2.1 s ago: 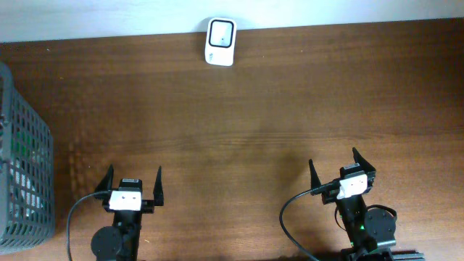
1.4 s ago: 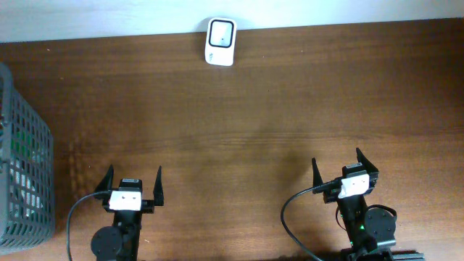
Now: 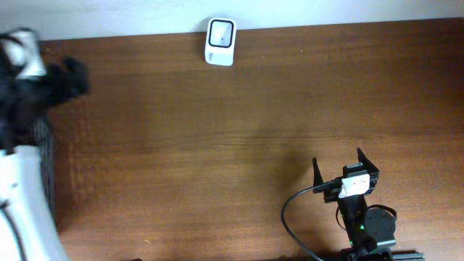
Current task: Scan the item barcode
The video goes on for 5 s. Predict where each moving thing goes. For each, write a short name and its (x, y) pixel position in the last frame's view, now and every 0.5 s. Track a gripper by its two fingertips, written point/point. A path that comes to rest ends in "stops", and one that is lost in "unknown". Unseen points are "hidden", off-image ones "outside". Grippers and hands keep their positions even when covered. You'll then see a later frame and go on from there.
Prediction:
green and white flat pouch: hidden hidden (20, 181) (20, 181) hidden (62, 86) (180, 119) (199, 141) (195, 146) stops
robot's left gripper: (41, 85)/(84, 69) outside outside/(28, 170) (24, 196)/(37, 185) outside (66, 58)/(66, 58) (186, 137)/(186, 137) (196, 147)/(215, 144) (44, 76)/(74, 58) outside (5, 150)/(27, 132)

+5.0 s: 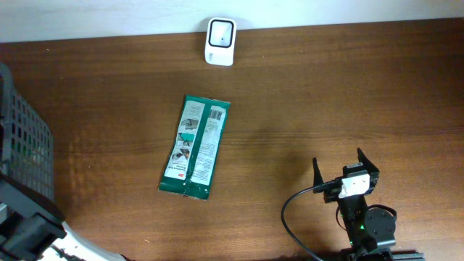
small jar with green lid: (24, 147) (24, 147) (98, 145) (172, 143) (246, 141) (251, 144) (257, 148) (260, 150) stops
robot's left gripper: (5, 150)/(27, 132) (16, 149)/(36, 131) outside/(6, 116) (78, 64)/(101, 56) (240, 121)/(259, 127) (248, 125)/(278, 135) outside/(34, 50) outside outside/(5, 185) outside outside

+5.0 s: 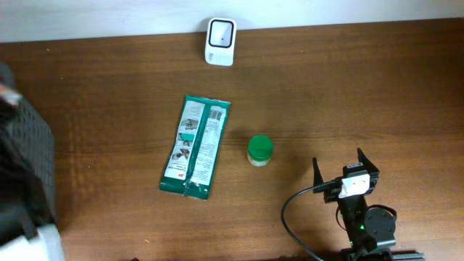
small orange packet: (7, 94) (78, 116) (149, 138) (177, 147) stops
robot's left gripper: outside (151, 137)/(151, 137) (143, 131)/(162, 129) outside/(2, 93) outside (3, 228)/(16, 206) (2, 227)/(2, 227) outside outside (5, 164)/(21, 150) (23, 170)/(27, 166)

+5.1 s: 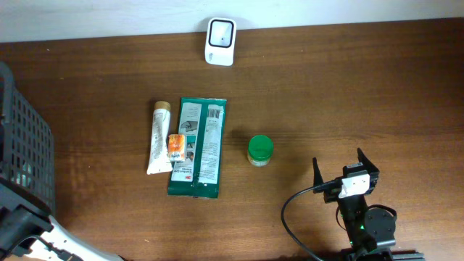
mint green soft packet: (22, 175) (82, 80) (175, 97) (245, 108) (251, 108) (251, 108) (251, 108) (251, 108) (249, 109) (243, 112) hidden
robot's left gripper: (23, 169)/(23, 169) outside (208, 73)/(208, 73) (246, 102)/(260, 106) (110, 72)/(137, 70) (93, 76)/(131, 71) stops
robot's right gripper: (316, 160)/(355, 151) (316, 160)/(355, 151) (317, 160)/(355, 151) (316, 160)/(355, 151) (317, 160)/(355, 151) (317, 159)/(356, 150) (308, 133)/(346, 116) (272, 72)/(300, 62) (248, 104)/(266, 101) (245, 112)/(255, 113) (253, 102)/(253, 102)

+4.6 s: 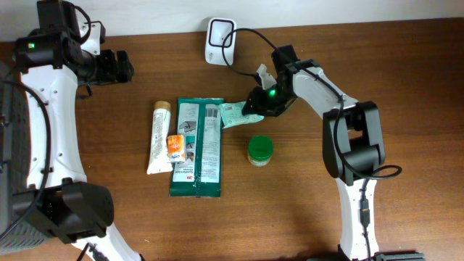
mint green soft packet: (241, 113) hidden hidden hidden (225, 12) (267, 45) (336, 101) hidden hidden (365, 127) (365, 127)
robot's right gripper: (243, 113)/(253, 114) (258, 87)/(258, 87) (256, 85)/(257, 85) outside (227, 12)/(227, 12) outside (363, 109)/(364, 109) (366, 118)/(383, 130) (271, 105)/(291, 106) (242, 141)/(275, 140) (244, 148)/(274, 156)

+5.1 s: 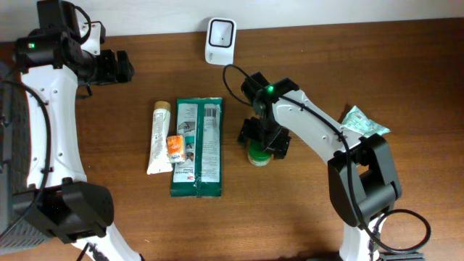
small jar with green lid: (260, 150) (262, 146) (266, 143) (273, 140) (270, 142) (272, 146) (264, 140) (241, 112) (227, 136) hidden (224, 9)
robot's right gripper: (245, 147)/(273, 158) (256, 151)/(272, 146) (269, 149)/(271, 132) (259, 146)/(276, 121) (254, 131)/(283, 131) (258, 143)/(283, 143) (255, 137)/(272, 135) (244, 108)/(247, 109) (227, 131)/(235, 130) (226, 24)/(240, 13) (220, 25)/(223, 11)

